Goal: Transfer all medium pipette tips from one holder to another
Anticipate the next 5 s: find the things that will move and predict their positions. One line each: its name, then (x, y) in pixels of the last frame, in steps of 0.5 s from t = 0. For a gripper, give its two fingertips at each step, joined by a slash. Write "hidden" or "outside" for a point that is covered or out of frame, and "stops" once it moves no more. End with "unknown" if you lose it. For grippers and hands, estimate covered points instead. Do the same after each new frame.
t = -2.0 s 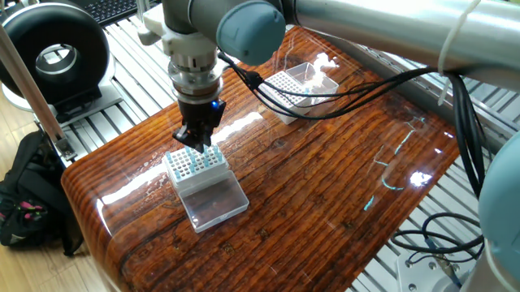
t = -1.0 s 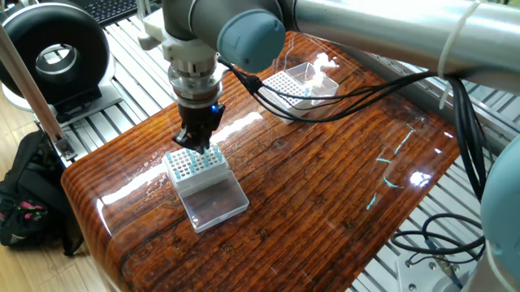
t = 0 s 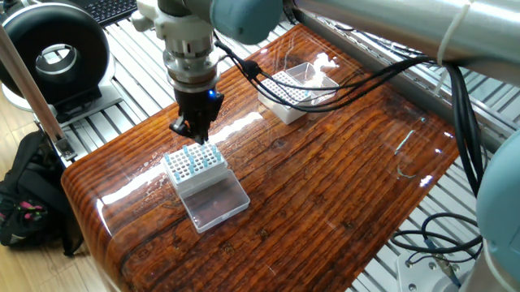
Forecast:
blue pipette tip: (203, 147) (203, 147) (201, 132) (202, 126) (202, 126) (202, 126) (202, 126) (202, 126) (261, 101) (296, 87) (296, 87)
gripper: (199, 142)/(203, 140) (198, 132)/(201, 129) (207, 106)/(210, 104) (228, 87)/(230, 85) (235, 83)/(236, 82) (248, 72)/(249, 71) (279, 68)/(279, 67) (294, 73)/(295, 71) (296, 78)/(296, 76) (296, 83)/(297, 81) (296, 84)/(297, 82)

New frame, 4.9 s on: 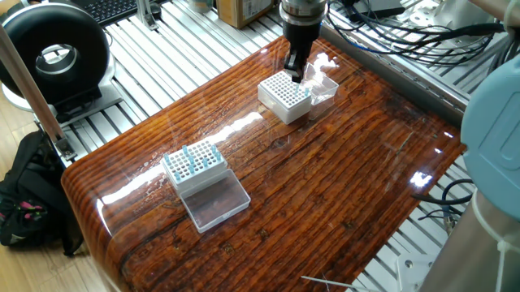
blue pipette tip: (296, 87) (297, 88) (297, 90) (297, 92) (297, 93) (297, 93) (297, 93) (297, 93) (297, 96) stops

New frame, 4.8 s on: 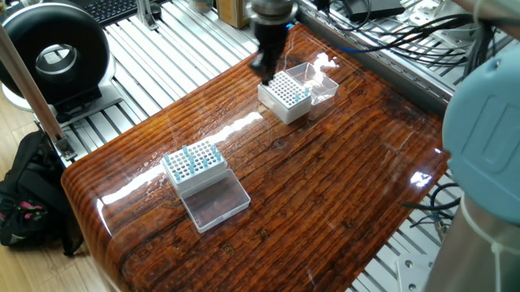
gripper: (266, 86)/(271, 79) (243, 95)/(249, 89) (244, 98)/(250, 91) (233, 104)/(238, 98) (193, 126)/(201, 120) (169, 138)/(180, 131) (174, 142)/(185, 135) (179, 146)/(190, 139) (179, 150)/(190, 143) (180, 152)/(189, 146) (181, 153)/(188, 149)

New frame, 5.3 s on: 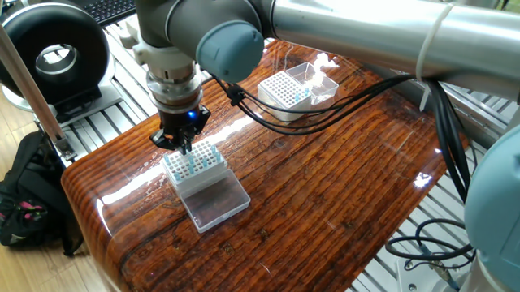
blue pipette tip: (187, 152) (186, 150) (185, 146) (184, 144) (184, 144) (214, 102) (254, 87) (267, 84) (280, 80) (284, 79) (291, 75)
gripper: (182, 153)/(188, 149) (183, 151)/(187, 149) (182, 143)/(185, 141) (179, 127)/(182, 125) (190, 103)/(193, 101) (228, 85)/(230, 83) (262, 79)/(264, 77) (265, 82)/(266, 81) (276, 77)/(277, 76) (296, 66)/(297, 64) (300, 60)/(300, 58)

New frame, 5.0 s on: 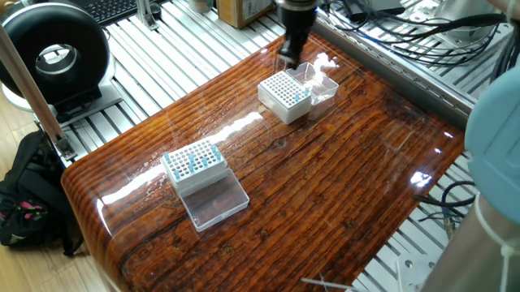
blue pipette tip: (291, 75) (291, 75) (294, 73) (296, 72) (296, 72) (299, 79) stops
gripper: (300, 60)/(301, 58) (297, 64)/(298, 62) (296, 68)/(297, 66) (297, 71)/(298, 69) (299, 74)/(300, 71) (299, 75)/(301, 71) (298, 77)/(301, 71) (298, 77)/(301, 71) (293, 77)/(297, 71) (270, 82)/(275, 77) (245, 94)/(251, 89)

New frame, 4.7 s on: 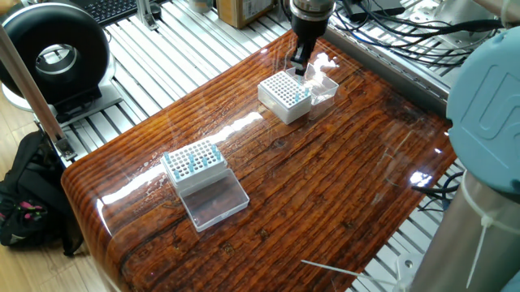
gripper: (280, 80)/(284, 74) (253, 90)/(259, 84) (231, 102)/(237, 98) (233, 108)/(239, 103) (223, 119)/(229, 113) (206, 133)/(215, 126) (202, 139)/(212, 130) (206, 143)/(216, 135) (207, 146)/(217, 139) (206, 149)/(216, 141) (208, 151)/(217, 144)

